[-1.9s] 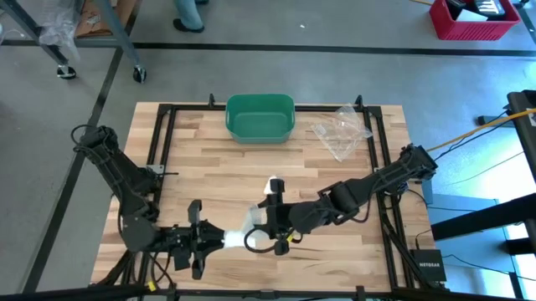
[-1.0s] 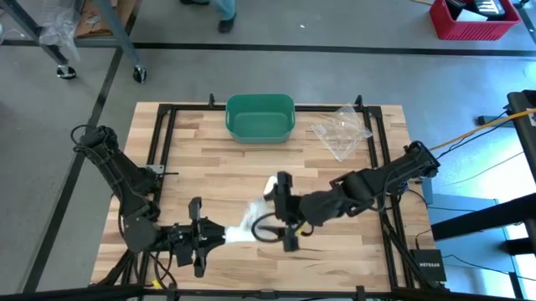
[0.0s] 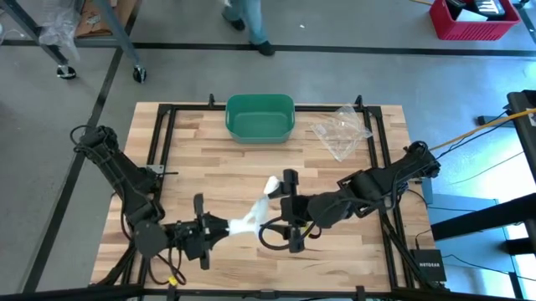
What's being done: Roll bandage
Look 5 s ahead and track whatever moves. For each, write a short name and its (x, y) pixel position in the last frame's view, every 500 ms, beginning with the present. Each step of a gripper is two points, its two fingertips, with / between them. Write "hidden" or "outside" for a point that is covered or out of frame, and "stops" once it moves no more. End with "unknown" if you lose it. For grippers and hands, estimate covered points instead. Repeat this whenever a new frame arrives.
white gauze bandage: (249, 222) (244, 221) (241, 220) (241, 222) (232, 233) (224, 236) (226, 238) (227, 239) (227, 241) (223, 242) (219, 242)
robot's left gripper: (237, 226)/(237, 228) (225, 228)/(226, 231) (229, 221)/(229, 224) (229, 221)/(229, 224) (210, 241)/(211, 245) (215, 236)/(215, 239) (218, 236)/(218, 239) (220, 237)/(220, 241) (220, 238)/(220, 241) (201, 248)/(201, 251) (209, 243)/(209, 247)
robot's right gripper: (261, 225)/(260, 200) (272, 221)/(270, 198) (263, 228)/(262, 205) (260, 217)/(260, 212) (270, 229)/(270, 228) (279, 233)/(277, 217) (259, 233)/(257, 214) (250, 242)/(246, 223) (248, 236)/(248, 234) (262, 234)/(262, 234) (262, 239)/(259, 224)

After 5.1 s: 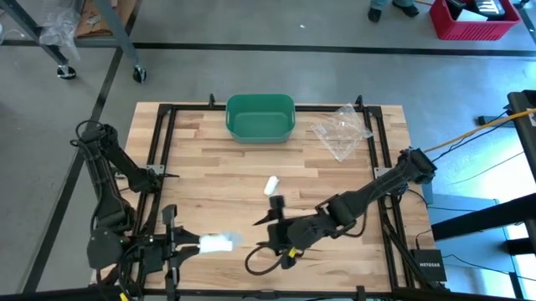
white gauze bandage: (218, 242) (224, 232) (230, 224) (230, 236) (239, 204) (247, 224) (244, 234) (242, 241) (243, 238) (247, 236) (241, 232)
robot's left gripper: (209, 242)/(210, 246) (218, 231)/(219, 234) (223, 219)/(224, 223) (225, 233)/(226, 237) (230, 196)/(231, 199) (239, 215)/(240, 218) (236, 251)/(236, 254) (231, 248)/(231, 251) (232, 244)/(232, 247) (235, 230)/(235, 233) (231, 231)/(232, 234)
robot's right gripper: (258, 241)/(256, 224) (242, 242)/(241, 223) (239, 232)/(240, 215) (239, 219)/(239, 218) (244, 242)/(244, 241) (248, 240)/(248, 240) (245, 213)/(245, 208) (251, 231)/(249, 212) (250, 227)/(249, 208) (259, 223)/(259, 203) (272, 225)/(271, 205)

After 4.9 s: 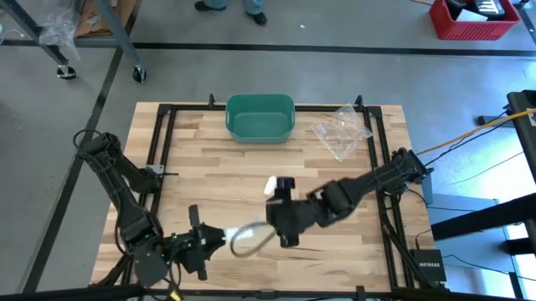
white gauze bandage: (242, 232) (238, 230) (240, 232) (241, 233) (242, 230) (243, 215) (242, 218) (241, 220) (244, 224) (248, 229) (250, 229)
robot's left gripper: (233, 233)/(234, 236) (230, 231)/(230, 234) (233, 232)/(233, 234) (231, 235)/(231, 237) (233, 234)/(234, 237) (235, 210)/(236, 212) (239, 219)/(240, 221) (240, 224)/(241, 226) (242, 230)/(242, 231) stops
robot's right gripper: (269, 221)/(268, 202) (266, 224)/(266, 204) (254, 237)/(249, 218) (257, 232)/(253, 221) (250, 219)/(250, 218) (249, 239)/(249, 238) (241, 221)/(241, 220) (241, 214)/(242, 202) (244, 225)/(245, 211) (250, 238)/(247, 223) (247, 241)/(242, 222)

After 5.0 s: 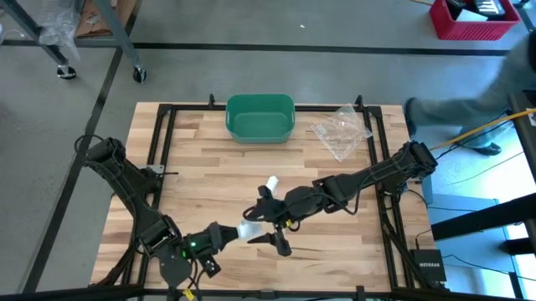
robot's left gripper: (245, 231)/(244, 231) (246, 227)/(246, 229) (248, 223)/(248, 225) (247, 219)/(247, 221) (247, 219)/(247, 221) (246, 220)/(247, 222) (243, 223)/(244, 226) (235, 235)/(235, 238) stops
robot's right gripper: (247, 241)/(242, 222) (243, 240)/(238, 220) (250, 243)/(244, 223) (258, 227)/(253, 207) (269, 223)/(265, 203) (257, 236)/(252, 216) (274, 232)/(271, 212) (265, 233)/(263, 214) (263, 234)/(261, 214) (264, 234)/(262, 214) (258, 238)/(256, 219)

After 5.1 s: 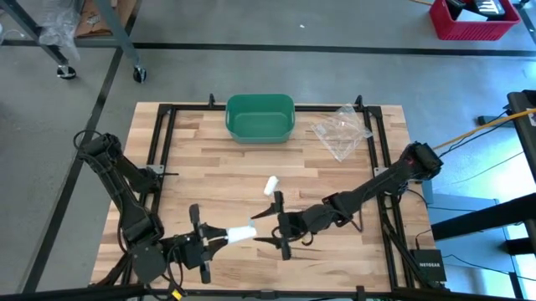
white gauze bandage: (242, 232) (244, 247) (246, 243) (244, 254) (239, 248) (248, 229) (246, 233) (247, 233) (249, 234) stops
robot's left gripper: (235, 233)/(236, 236) (236, 236)/(236, 239) (237, 256)/(237, 259) (240, 253)/(240, 256) (230, 248)/(231, 251) (242, 222)/(243, 225) (246, 234)/(247, 236) (245, 235)/(245, 237) (246, 237)/(246, 238) stops
robot's right gripper: (253, 237)/(252, 217) (248, 220)/(248, 219) (246, 206)/(246, 205) (249, 217)/(249, 216) (251, 230)/(251, 229) (256, 254)/(256, 254) (244, 225)/(244, 221) (246, 231)/(246, 216) (248, 238)/(247, 222) (250, 248)/(246, 227) (250, 246)/(248, 226)

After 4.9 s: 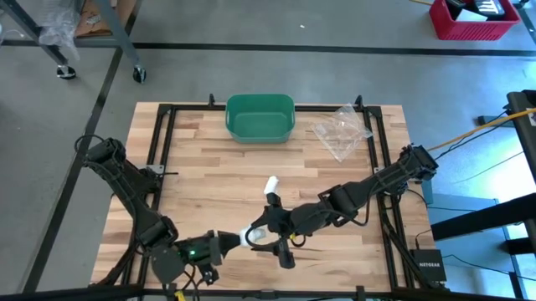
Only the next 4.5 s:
white gauze bandage: (252, 236) (253, 236) (254, 236) (255, 236) (252, 234) (248, 232) (248, 232) (248, 225) (249, 220) (247, 226)
robot's left gripper: (246, 239)/(246, 239) (248, 237)/(247, 237) (248, 236)/(247, 236) (249, 236)/(248, 237) (245, 240)/(245, 242) (241, 235)/(241, 237) (241, 235)/(241, 237) (240, 229)/(241, 232) (244, 218)/(245, 220) (243, 223)/(244, 225)
robot's right gripper: (251, 247)/(248, 227) (255, 244)/(253, 223) (260, 242)/(256, 222) (266, 241)/(262, 221) (279, 238)/(274, 218) (262, 232)/(259, 212) (257, 234)/(254, 218) (255, 228)/(255, 227) (259, 243)/(258, 242) (258, 238)/(256, 225)

